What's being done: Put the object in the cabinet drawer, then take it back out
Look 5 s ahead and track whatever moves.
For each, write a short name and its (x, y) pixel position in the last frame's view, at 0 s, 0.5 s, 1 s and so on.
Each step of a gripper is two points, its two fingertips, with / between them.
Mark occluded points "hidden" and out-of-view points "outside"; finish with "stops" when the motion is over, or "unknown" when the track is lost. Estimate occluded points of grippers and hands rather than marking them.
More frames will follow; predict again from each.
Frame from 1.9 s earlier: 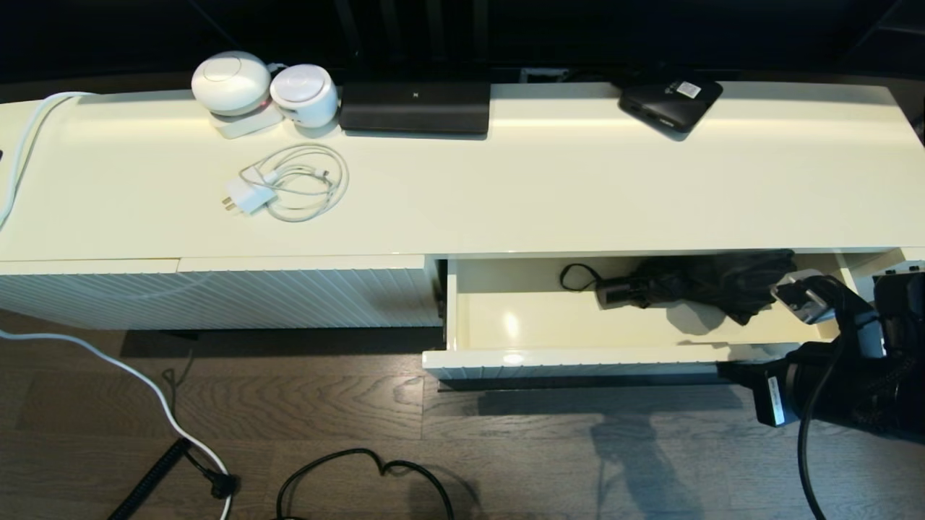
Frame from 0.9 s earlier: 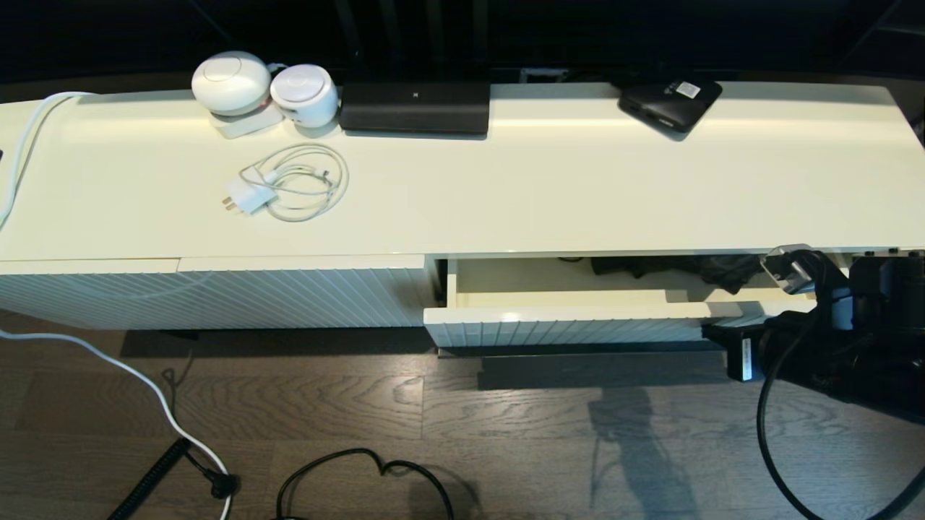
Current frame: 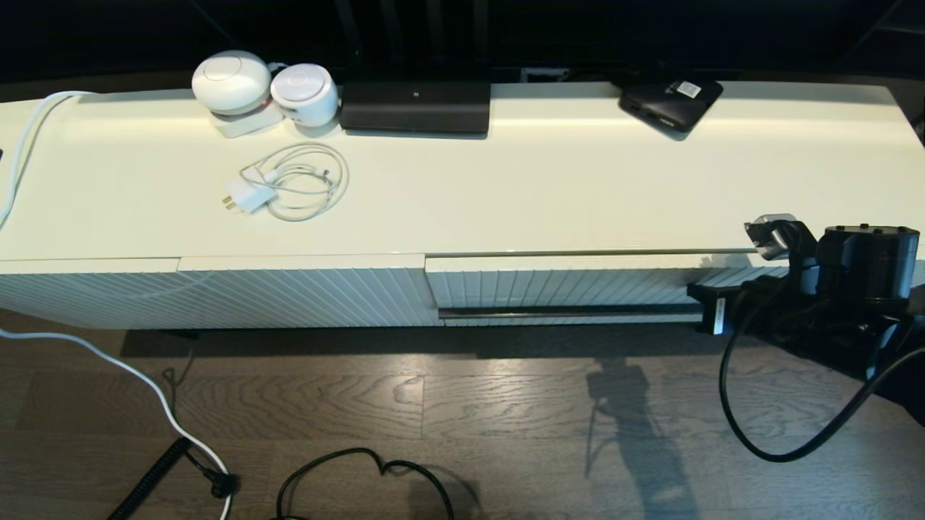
robot's right gripper: (692, 293)/(693, 293) (687, 293)/(688, 293) (740, 314)/(742, 313) (875, 394)/(876, 392) (878, 472)/(879, 469) (821, 440)/(822, 437) (803, 448)/(804, 445) (786, 485)/(789, 446) (736, 516)/(731, 436) (710, 468)/(709, 385) (684, 444)/(684, 365)

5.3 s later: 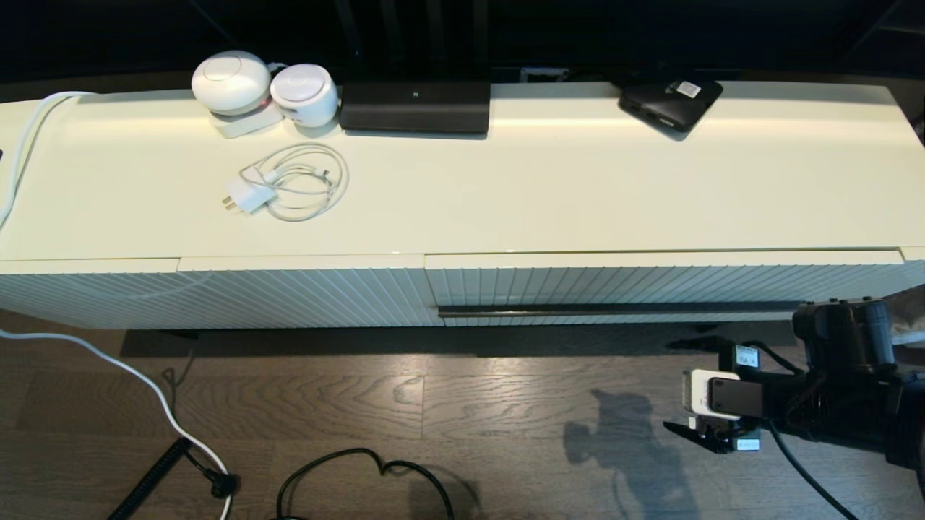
cream cabinet drawer: (642, 237) (642, 237) (642, 237) (642, 237) (642, 237) (642, 237) (642, 237) (642, 237) (642, 237) (642, 241) (646, 259)
robot's right gripper: (668, 429)/(671, 352) (653, 412)/(659, 339) (647, 401)/(654, 331) (641, 393)/(647, 325) (637, 389)/(643, 322) (648, 390)/(649, 320) (650, 383)/(650, 316) (647, 376)/(647, 311) (643, 372)/(644, 308) (645, 383)/(645, 319) (653, 406)/(650, 339)

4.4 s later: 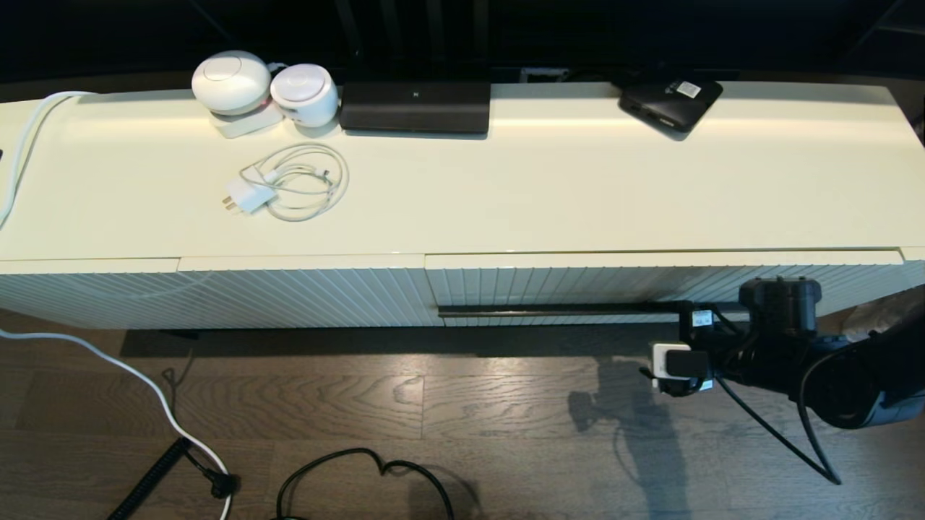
cream cabinet drawer: (642, 237) (645, 255) (648, 272) (649, 282) (649, 282) (649, 282) (649, 282) (649, 282) (649, 282) (649, 282) (651, 291)
black folding umbrella: hidden hidden (694, 251) (697, 260) (697, 260) (697, 260) (697, 260) (697, 260) (697, 260) (697, 260) (699, 269)
robot's right gripper: (645, 381)/(644, 317) (651, 400)/(648, 334) (666, 436)/(659, 364) (686, 457)/(677, 377) (751, 450)/(748, 402) (825, 368)/(825, 365) (788, 333)/(788, 330) (725, 290)/(725, 288) (693, 280)/(694, 279) (686, 293)/(686, 291) (695, 328)/(695, 326)

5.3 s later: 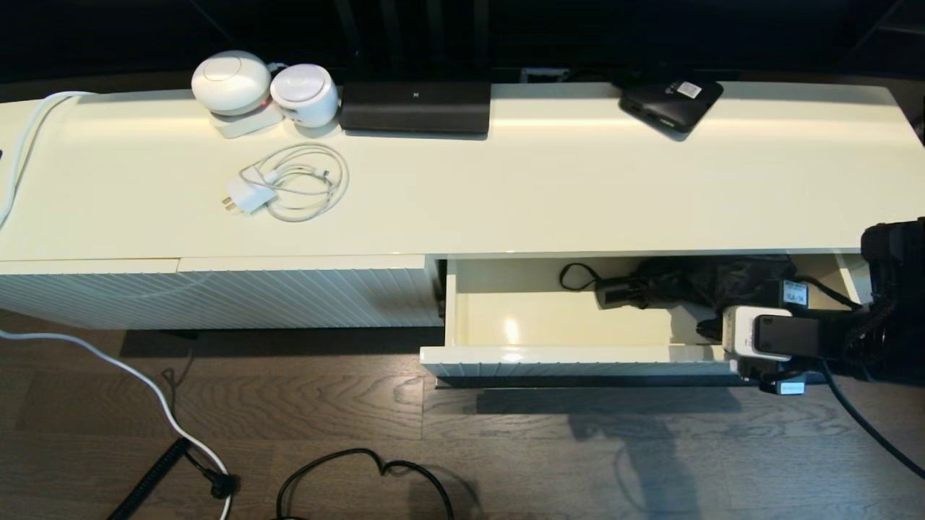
cream cabinet drawer: (653, 303) (659, 333) (665, 360) (670, 377) stops
black folding umbrella: (704, 282) (715, 308) (724, 335) (729, 353) stops
robot's right gripper: (701, 348)/(701, 346) (714, 403)/(714, 401) (726, 456)/(726, 454) (741, 490)/(741, 487) (744, 456)/(744, 453) (752, 381)/(753, 379) (821, 310)/(823, 308) (867, 316)/(869, 317) (817, 337)/(823, 342) (793, 310)/(846, 357) (746, 308)/(797, 370)

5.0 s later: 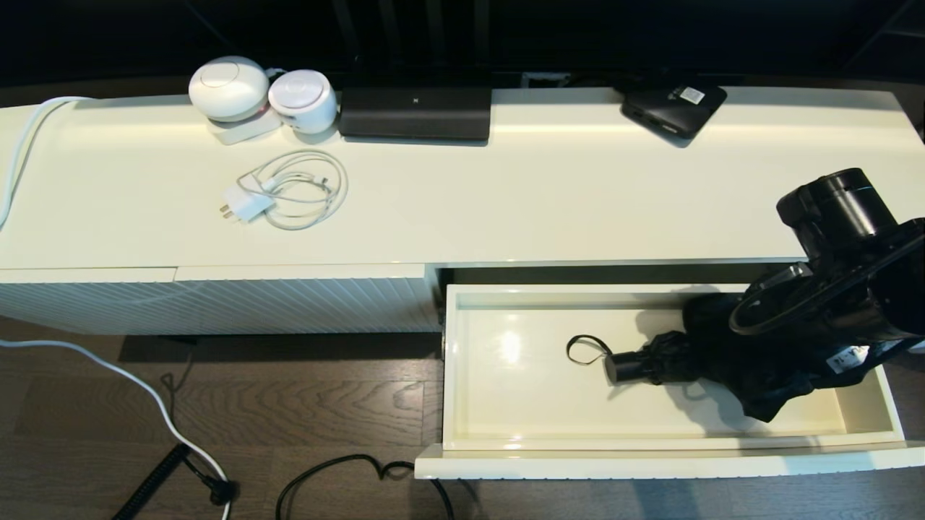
black folding umbrella: (727, 354) (727, 354) (727, 355) (724, 356) (721, 357) (721, 360) (730, 369) (749, 363) (767, 349) (791, 331) (814, 301)
robot's right gripper: (746, 308)/(797, 370) (763, 313)/(812, 382) (749, 327)/(796, 397) (744, 336)/(790, 406) (742, 348)/(780, 403) (750, 359)/(770, 389) (765, 359)/(782, 385) (792, 340)/(809, 365) (822, 326)/(837, 345) (849, 316)/(865, 335) (883, 268)/(900, 287)

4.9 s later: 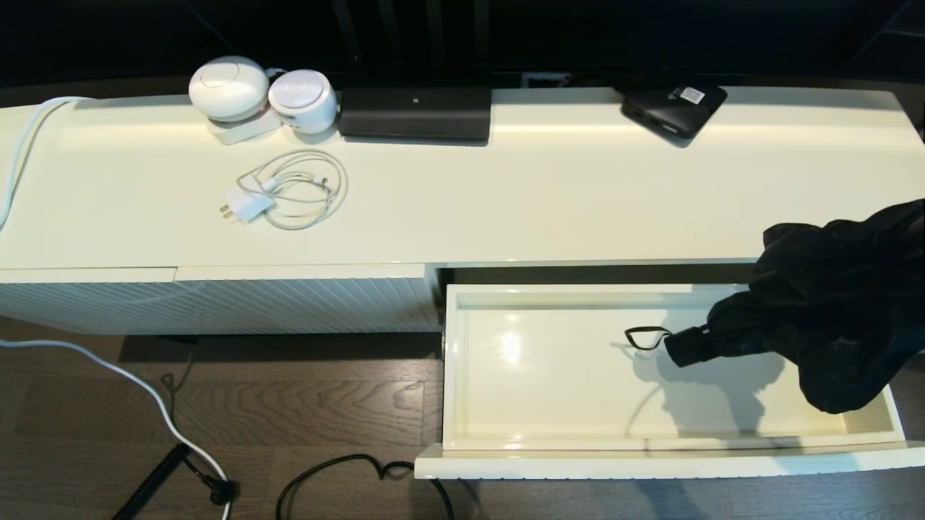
black folding umbrella: (811, 309) (828, 245) (807, 173) (791, 180) (776, 188) stops
robot's right gripper: (878, 278)/(894, 297) (912, 202)/outside (900, 123)/(912, 144) (866, 148)/(876, 163) (843, 130)/(875, 177) (857, 102)/(914, 170) (873, 154)/outside (923, 397)/outside outside outside outside

